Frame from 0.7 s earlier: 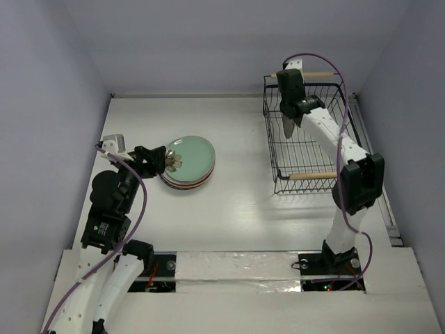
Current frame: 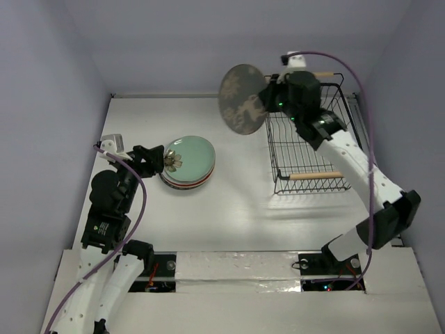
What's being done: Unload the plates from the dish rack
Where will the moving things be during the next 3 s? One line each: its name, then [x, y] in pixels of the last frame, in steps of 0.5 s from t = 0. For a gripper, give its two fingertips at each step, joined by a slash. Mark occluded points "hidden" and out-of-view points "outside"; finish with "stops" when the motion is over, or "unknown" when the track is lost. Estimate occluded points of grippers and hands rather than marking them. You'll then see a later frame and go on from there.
gray reindeer plate: [243, 99] [199, 148] [193, 151] [192, 156] stops
right gripper: [259, 95]/[262, 101] [212, 141]/[217, 144] [207, 145]/[213, 149] [202, 147]/[215, 153] [214, 145]/[230, 149] [254, 144]/[265, 147] [291, 147]/[298, 152]

